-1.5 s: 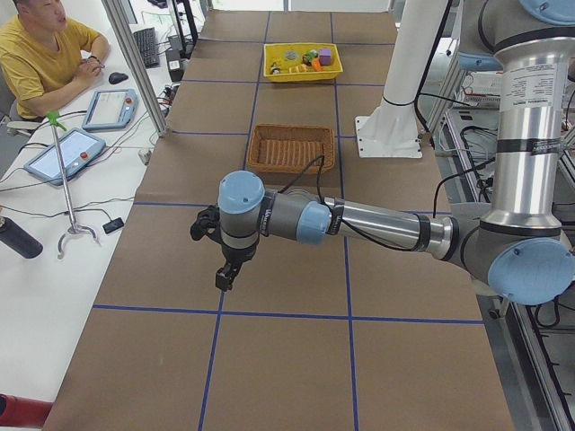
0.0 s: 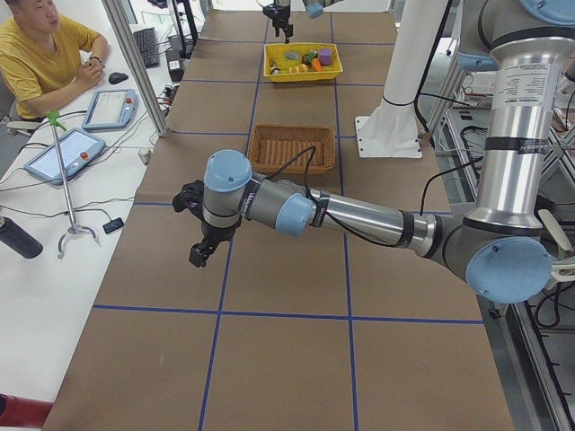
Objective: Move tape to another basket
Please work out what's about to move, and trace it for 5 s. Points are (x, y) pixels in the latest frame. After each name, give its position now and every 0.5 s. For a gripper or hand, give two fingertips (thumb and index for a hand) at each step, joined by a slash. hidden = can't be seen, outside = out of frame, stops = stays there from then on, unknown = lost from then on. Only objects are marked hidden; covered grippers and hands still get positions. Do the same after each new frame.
yellow tape roll: (291, 57) (291, 57) (291, 57) (288, 54) (278, 51) (263, 51) (249, 50) (251, 60) (255, 70) (259, 77) (263, 75)
left gripper: (195, 266)/(201, 262) (194, 264)/(200, 261) (193, 264)/(199, 260) (193, 263)/(199, 260) (197, 244)/(203, 240) (208, 195)/(213, 192) (219, 146)/(223, 143) (232, 122)/(237, 119) (246, 102)/(251, 98) (256, 88)/(260, 84) (258, 85)/(262, 81)
right gripper: (277, 37)/(287, 42) (281, 47)/(291, 52) (284, 53)/(290, 56) (282, 51)/(284, 52) (272, 45)/(275, 46) (259, 44)/(263, 45) (247, 42)/(250, 43) (251, 51)/(254, 52) (257, 60)/(260, 62) (262, 66)/(266, 67) (266, 63)/(273, 65)

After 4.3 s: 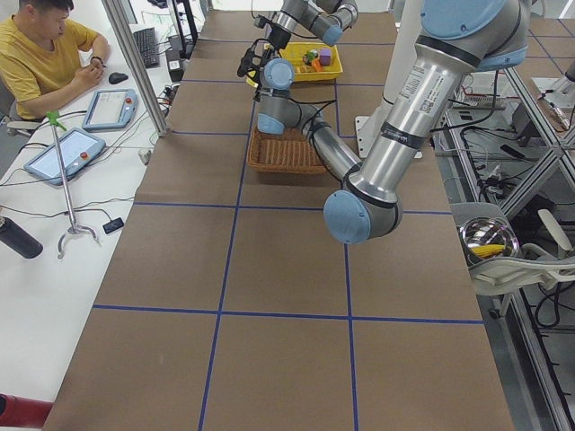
yellow tape roll: (258, 77) (262, 75) (266, 73) (269, 75) (274, 91) (278, 107) (290, 122) (295, 136) (292, 144) (287, 148) (284, 150)
left gripper: (255, 89)/(260, 85) (257, 86)/(261, 82) (260, 84)/(263, 80) (262, 85)/(265, 80) (267, 99)/(270, 95) (271, 114)/(274, 109) (287, 131)/(289, 126) (292, 144)/(295, 139) (284, 150)/(288, 146) (268, 152)/(274, 149) (240, 172)/(246, 169)
right gripper: (261, 66)/(264, 68) (265, 64)/(271, 66) (269, 61)/(277, 64) (270, 56)/(279, 59) (259, 40)/(265, 44) (248, 25)/(251, 29) outside outside outside outside outside
hand (person's right) on the left: (92, 65)/(102, 67) (90, 63)/(101, 65) (89, 61)/(100, 63) (87, 61)/(98, 62) (84, 64)/(94, 68) (80, 66)/(90, 74) (63, 54)/(79, 54) (82, 61)/(97, 60) (107, 73)/(119, 74) (113, 75)/(125, 75) (116, 75)/(128, 75)
hand (person's left) on the right: (92, 64)/(96, 72) (92, 63)/(97, 72) (92, 62)/(99, 72) (91, 62)/(99, 72) (88, 63)/(93, 73) (85, 65)/(88, 74) (81, 62)/(86, 72) (78, 62)/(82, 72) (88, 56)/(93, 62) (114, 40)/(119, 40) (131, 33)/(138, 29)

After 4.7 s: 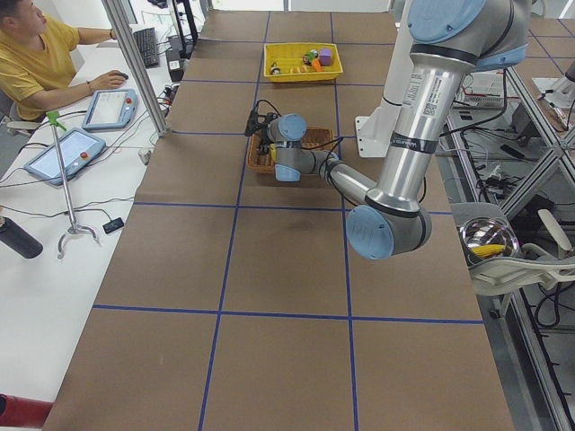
left gripper: (261, 154)/(267, 150) (221, 189)/(228, 186) (183, 224)/(190, 222) (192, 266)/(200, 266) (216, 303)/(224, 302) (230, 314)/(238, 312) (234, 315)/(242, 314) stops
hand (person's left) on the right: (126, 33)/(132, 30) (135, 32)/(143, 28) (144, 32)/(154, 26) stops

